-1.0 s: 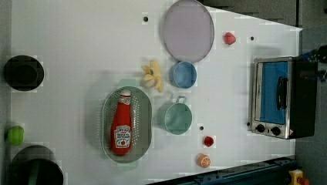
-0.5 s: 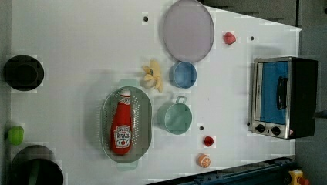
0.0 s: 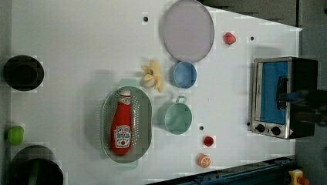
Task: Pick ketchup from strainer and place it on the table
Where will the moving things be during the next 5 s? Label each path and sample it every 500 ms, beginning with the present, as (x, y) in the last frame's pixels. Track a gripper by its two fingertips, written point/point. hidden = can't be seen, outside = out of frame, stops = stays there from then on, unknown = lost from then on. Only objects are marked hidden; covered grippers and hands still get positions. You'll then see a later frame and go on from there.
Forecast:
red ketchup bottle: (122, 125) (122, 125) (122, 125) (122, 125) (122, 126) (122, 123) (138, 124) (167, 109) (215, 82) (248, 89) (239, 92)
robot gripper: (279, 98)/(295, 117) (176, 123)/(194, 125) (133, 126)/(151, 129) (118, 123)/(136, 124) (110, 130)/(130, 130) (111, 127)/(127, 127) (126, 126)/(143, 128) (153, 115)/(171, 119) (202, 84)/(219, 86) (237, 89)/(253, 91) (229, 92)/(244, 94)

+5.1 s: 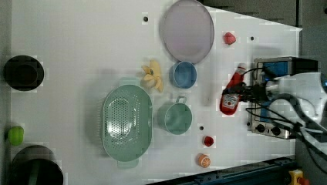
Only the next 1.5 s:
red ketchup bottle: (232, 92) (214, 98) (212, 99) (212, 99)
robot gripper: (223, 92)/(238, 94) (205, 100)/(220, 101) (224, 91)/(241, 100) (292, 63)/(304, 82)

